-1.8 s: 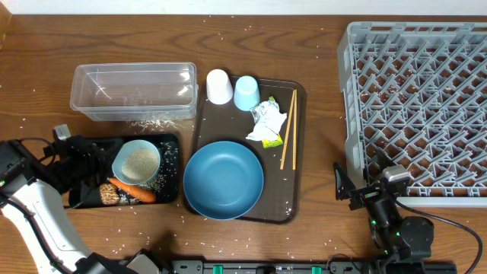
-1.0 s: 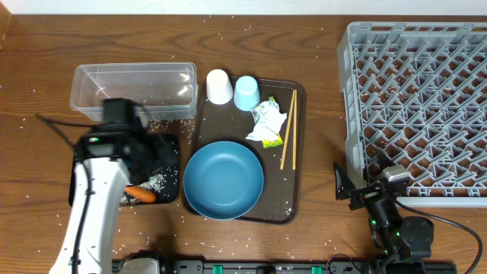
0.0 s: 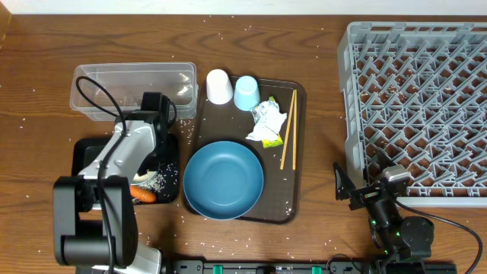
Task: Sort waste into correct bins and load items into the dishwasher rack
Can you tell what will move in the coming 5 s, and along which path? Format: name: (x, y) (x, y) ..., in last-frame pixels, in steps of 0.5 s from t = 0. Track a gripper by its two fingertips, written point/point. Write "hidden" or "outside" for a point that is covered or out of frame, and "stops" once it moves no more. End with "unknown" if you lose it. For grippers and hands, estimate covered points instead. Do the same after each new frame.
small light blue bowl: (137, 162) (137, 169) (135, 165) (129, 156) (131, 148) (134, 148) (134, 150) (134, 150) (137, 149) (156, 143) (203, 147)
white rice: (140, 167) (141, 174) (138, 168) (130, 165) (134, 171) (137, 176) stops
robot's left gripper: (150, 164)/(167, 157) (159, 162)/(160, 161) (163, 141)/(164, 140) (125, 139)/(125, 138) (124, 134)/(124, 134) (122, 136)/(121, 135) (118, 138)/(117, 137) (118, 139)/(117, 138) (120, 138)/(119, 137) (158, 123)/(158, 123) (229, 123)/(230, 122)

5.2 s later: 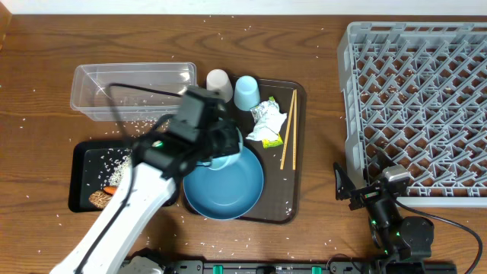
small light blue bowl: (221, 148) (237, 157) (238, 160) (234, 166) (233, 172) stops
robot's left gripper: (245, 133)/(246, 133) (267, 144)/(268, 144) (251, 156)/(252, 156) (249, 161)/(250, 161) (242, 163)/(258, 164) (220, 118)/(257, 120) (209, 85)/(248, 84) (259, 110)/(292, 118) (258, 124)/(283, 131) (265, 129)/(282, 135) (265, 129)/(276, 133)

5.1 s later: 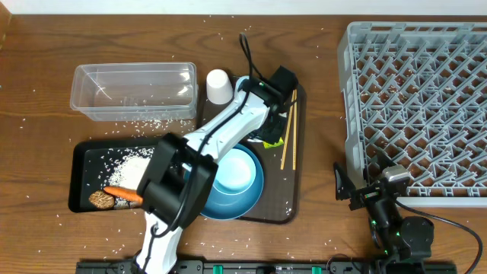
crumpled white napkin: (267, 124) (271, 105) (274, 90) hidden (149, 96) (157, 99) stops
yellow-green foil wrapper: (268, 123) (269, 121) (270, 119) (270, 119) (270, 119) (270, 119) (270, 119) (270, 119) (270, 119) (271, 122) (275, 113)
robot's left gripper: (264, 131)/(275, 135) (268, 133)/(269, 133) (245, 82)/(246, 82) (143, 65)/(146, 63) (146, 79)/(155, 71) (180, 72)/(212, 60) (261, 101)/(295, 97) (260, 122)/(289, 114) (264, 127)/(289, 120) (277, 125)/(278, 125) (280, 115)/(281, 115)

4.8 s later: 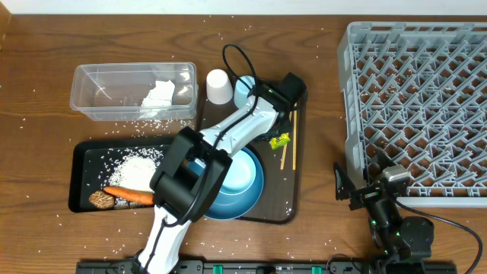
yellow-green foil wrapper: (272, 125) (265, 98) (184, 73) (162, 90) stops
robot's left gripper: (274, 129)/(275, 128) (273, 88)/(274, 88) (167, 63)/(167, 63) (145, 81)/(152, 73) (102, 81)/(116, 62) (3, 160)/(13, 114) stops
robot's right gripper: (337, 162)/(375, 153) (337, 162)/(375, 153) (337, 162)/(375, 153) (337, 162)/(375, 153) (337, 162)/(375, 153) (337, 162)/(375, 152) (335, 162)/(369, 148) (360, 166)/(381, 144) (352, 90)/(388, 77) (259, 70)/(297, 54) (235, 82)/(263, 64)

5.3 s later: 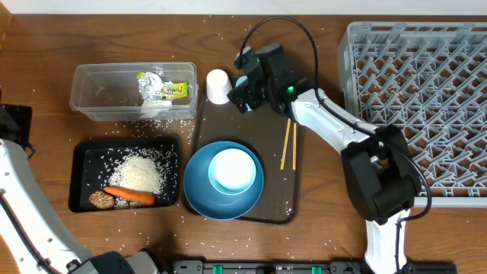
light blue cup: (247, 93) (247, 93) (247, 91) (295, 65) (411, 49) (409, 71) (408, 83) stops
pale pink cup: (219, 87) (219, 87) (219, 87) (219, 87) (219, 87) (219, 87) (219, 87) (219, 87) (219, 87) (219, 87) (232, 78)
robot's right gripper: (231, 95)/(256, 76) (238, 96)/(257, 82) (241, 92)/(255, 83) (294, 49)/(312, 43) (435, 46)/(460, 50) (405, 56)/(443, 62) (327, 43)/(363, 37) (210, 87)/(237, 65) (206, 90)/(233, 69) (204, 89)/(230, 68) (208, 92)/(227, 79)

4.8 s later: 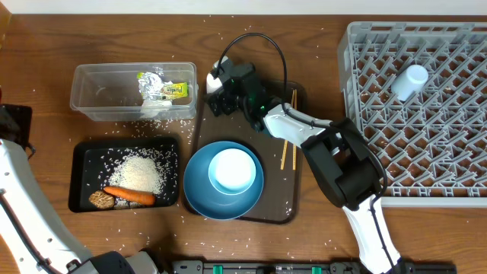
pale pink cup: (219, 87) (250, 64) (281, 41) (380, 38) (408, 63) (409, 64) hidden hidden hidden hidden (409, 64)
robot's right gripper: (205, 96)/(231, 77) (210, 90)/(227, 79) (261, 47)/(282, 41) (444, 22)/(476, 31) (456, 55)/(485, 68) (381, 45)/(423, 42) (389, 61)/(429, 57) (388, 57)/(423, 52) (397, 57)/(423, 54) (433, 36)/(466, 35) (424, 43)/(462, 41)

